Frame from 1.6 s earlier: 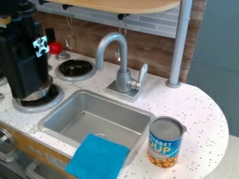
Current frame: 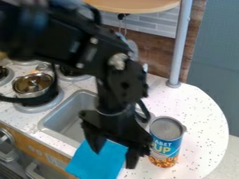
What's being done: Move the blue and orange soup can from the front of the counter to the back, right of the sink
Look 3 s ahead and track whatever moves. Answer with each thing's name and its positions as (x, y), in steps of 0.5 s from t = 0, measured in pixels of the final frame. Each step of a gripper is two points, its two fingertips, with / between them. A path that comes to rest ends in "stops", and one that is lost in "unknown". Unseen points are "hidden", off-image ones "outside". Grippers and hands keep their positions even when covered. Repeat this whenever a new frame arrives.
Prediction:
blue and orange soup can: (165, 142) (165, 142) (165, 142) (166, 140) (169, 133) (172, 121) (176, 108)
black robot gripper: (97, 154)/(130, 168) (114, 157)/(144, 172) (131, 160)/(158, 176) (143, 156)/(169, 171) (150, 147)/(176, 159) (155, 135)/(179, 145) (159, 123)/(183, 131)

